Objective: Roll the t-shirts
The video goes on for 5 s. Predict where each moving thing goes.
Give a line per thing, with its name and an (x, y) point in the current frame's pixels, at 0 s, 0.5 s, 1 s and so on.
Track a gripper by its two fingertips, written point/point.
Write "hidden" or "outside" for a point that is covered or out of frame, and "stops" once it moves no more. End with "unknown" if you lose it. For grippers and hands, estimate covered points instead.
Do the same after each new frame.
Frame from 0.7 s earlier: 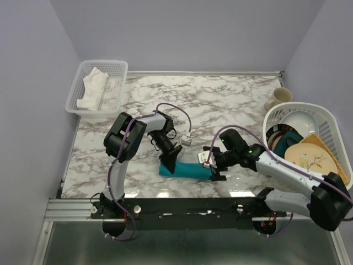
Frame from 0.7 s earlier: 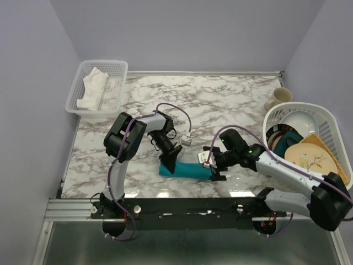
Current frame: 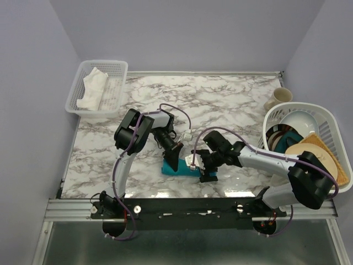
robot's left gripper: (177, 170)/(177, 170) (177, 170)/(177, 170) (177, 170)/(177, 170) (177, 170)/(177, 171) (177, 170)/(177, 170) (177, 170)/(177, 170) (177, 170)/(177, 170) (177, 169)/(177, 169) (173, 164)/(175, 164) (163, 137)/(166, 143) (183, 156)/(182, 172)
robot's right gripper: (201, 180)/(196, 163) (197, 171)/(194, 155) (191, 170)/(191, 170) (202, 175)/(202, 175) (211, 175)/(205, 159) (209, 174)/(204, 157) (205, 170)/(200, 153) (204, 174)/(200, 163) (201, 167)/(200, 164) (203, 170)/(202, 168) (203, 170)/(203, 168)

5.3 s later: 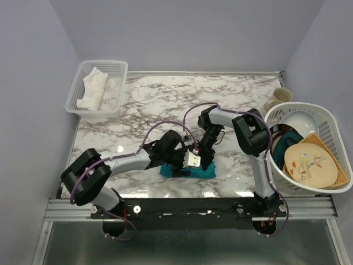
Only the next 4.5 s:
teal rolled t-shirt: (187, 168) (188, 169) (190, 167) (188, 148) (137, 93) (112, 76) (109, 81) (110, 86) (111, 91) (110, 91)
robot's left gripper: (191, 159)/(189, 175) (195, 162)/(192, 176) (195, 166)/(193, 171) (191, 146)/(191, 151) (132, 73)/(137, 75) (101, 74)/(106, 74) (99, 79)/(103, 80) (101, 84)/(105, 85) (97, 87)/(112, 90) (92, 70)/(108, 73)
robot's right gripper: (203, 170)/(203, 168) (204, 170)/(203, 169) (206, 172)/(204, 168) (215, 110)/(219, 98) (220, 124)/(227, 114) (220, 131)/(228, 122) (219, 133)/(227, 125) (218, 130)/(225, 122) (218, 130)/(226, 122) (220, 123)/(228, 113)

